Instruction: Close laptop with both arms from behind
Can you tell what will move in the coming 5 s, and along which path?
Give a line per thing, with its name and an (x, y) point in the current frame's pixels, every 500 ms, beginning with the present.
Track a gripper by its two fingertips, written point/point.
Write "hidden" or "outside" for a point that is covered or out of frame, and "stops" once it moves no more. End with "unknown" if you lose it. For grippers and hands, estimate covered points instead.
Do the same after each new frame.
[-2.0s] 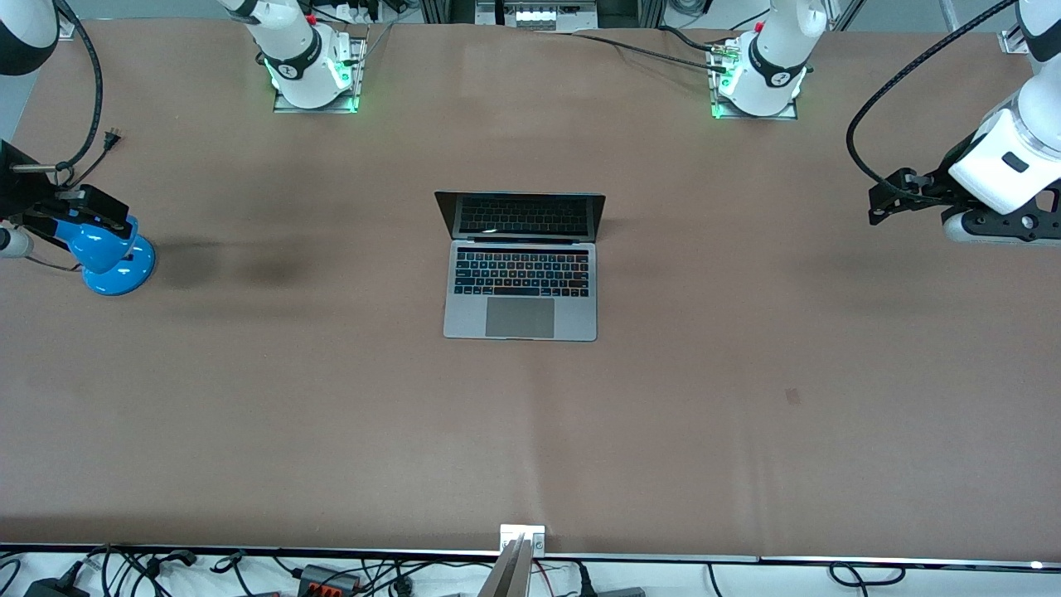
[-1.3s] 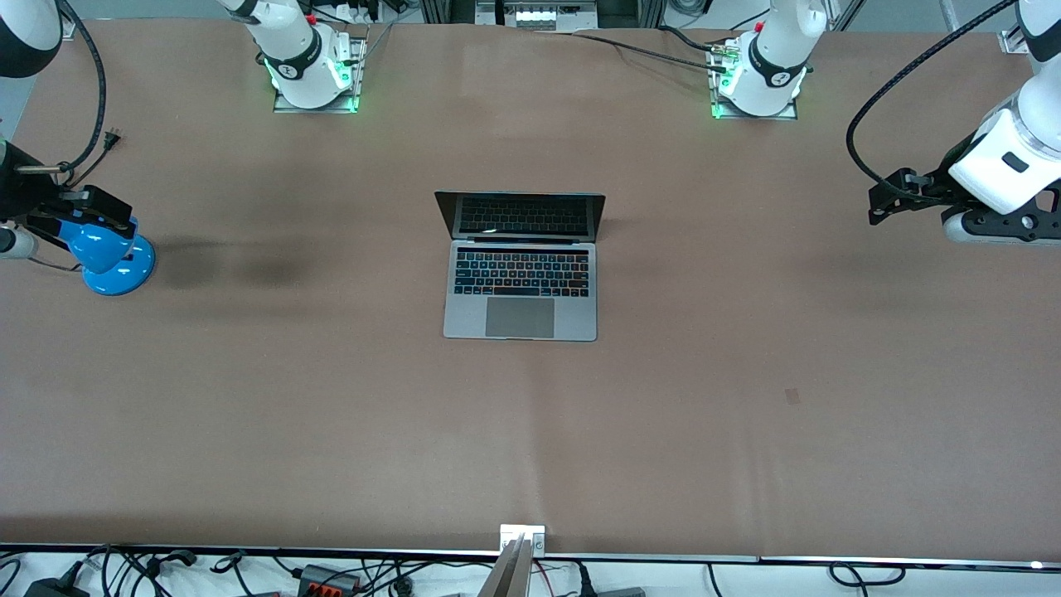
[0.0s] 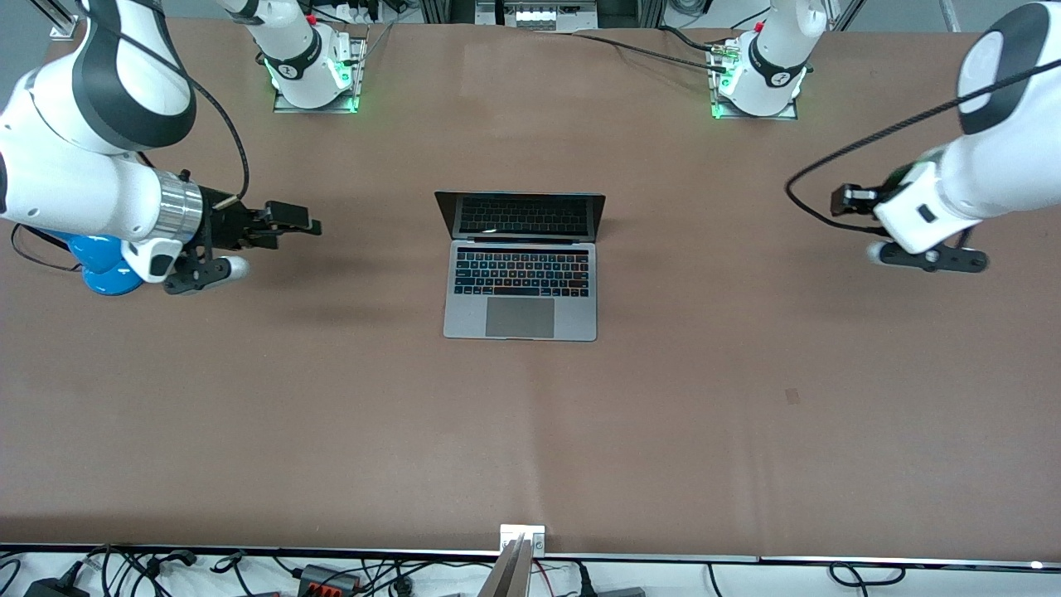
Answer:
robot's left gripper: (834, 210)/(873, 214) (767, 180)/(770, 181) (641, 150)/(642, 150) (594, 157)/(595, 157) (570, 168)/(571, 168) (565, 169)/(566, 169) (565, 169)/(566, 169) (565, 169)/(566, 169) (558, 179)/(558, 179) (551, 196)/(552, 196) (552, 198)/(553, 198)
robot's right gripper: (277, 243)/(317, 230) (325, 244)/(347, 210) (339, 230)/(341, 179) (355, 192)/(348, 150) (377, 163)/(376, 159) (433, 171)/(433, 170) (457, 179)/(457, 179) (457, 188)/(457, 188) (457, 192)/(457, 192) (443, 193)/(443, 193) (409, 189)/(409, 189)

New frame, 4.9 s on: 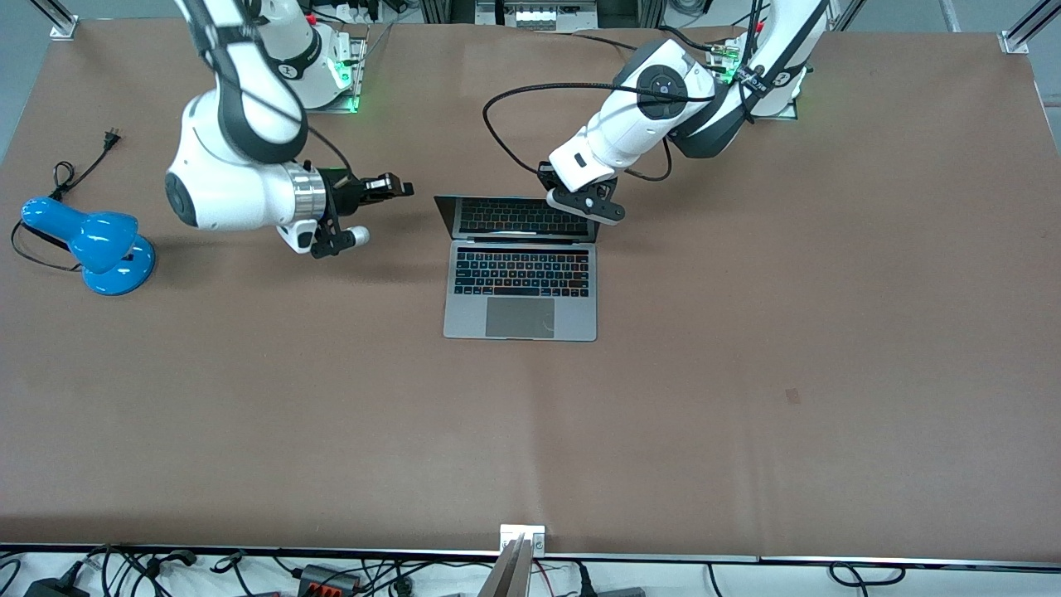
silver laptop: (521, 269) (521, 269) (521, 273) (521, 289) stops
robot's left gripper: (552, 198)/(553, 198) (552, 200)/(553, 200) (548, 206)/(549, 206) (545, 237)/(545, 237) (549, 265)/(549, 265) (556, 295)/(557, 295) (564, 309)/(564, 309) (560, 315)/(561, 315) (561, 317)/(562, 317) (594, 296)/(595, 297) (642, 239)/(645, 240)
robot's right gripper: (410, 190)/(410, 189) (440, 181)/(441, 181) (466, 189)/(467, 189) (471, 209)/(471, 209) (473, 239)/(473, 239) (471, 267)/(471, 267) (471, 288)/(471, 288) (468, 293)/(469, 293) (465, 304)/(465, 304) (445, 304)/(447, 304) (364, 307)/(401, 310)

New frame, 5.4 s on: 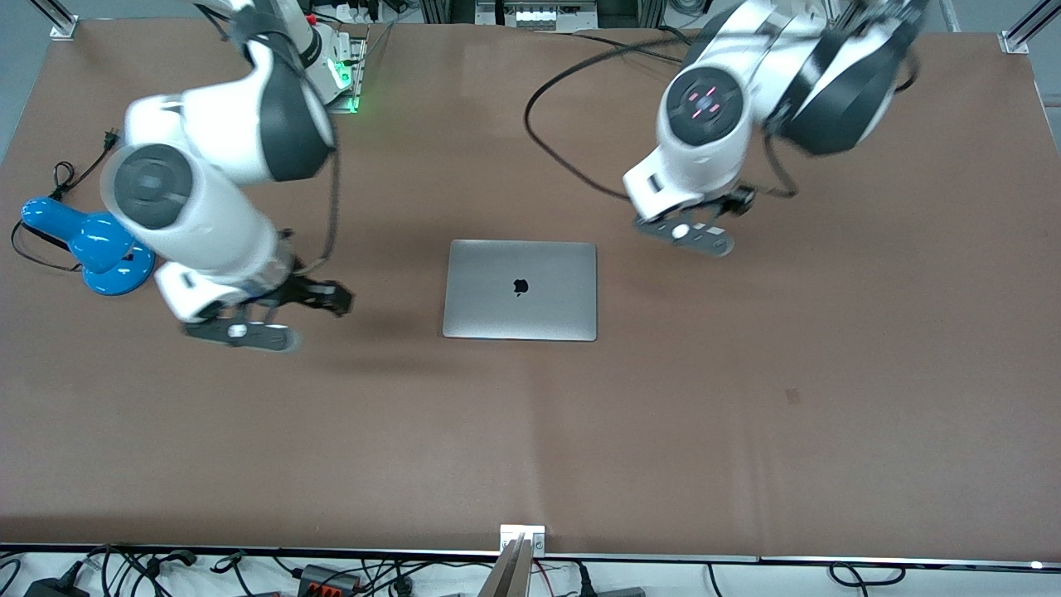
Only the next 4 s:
robot's left gripper: (678, 200)/(716, 210) (769, 194)/(834, 194) (829, 223)/(889, 221) (883, 200)/(951, 201) (872, 200)/(939, 202) (870, 199)/(938, 201) stops
robot's right gripper: (281, 301)/(338, 311) (184, 296)/(242, 314) (55, 289)/(113, 304) (24, 266)/(89, 275) (53, 215)/(116, 223) (56, 206)/(119, 212) (57, 209)/(121, 215) stops

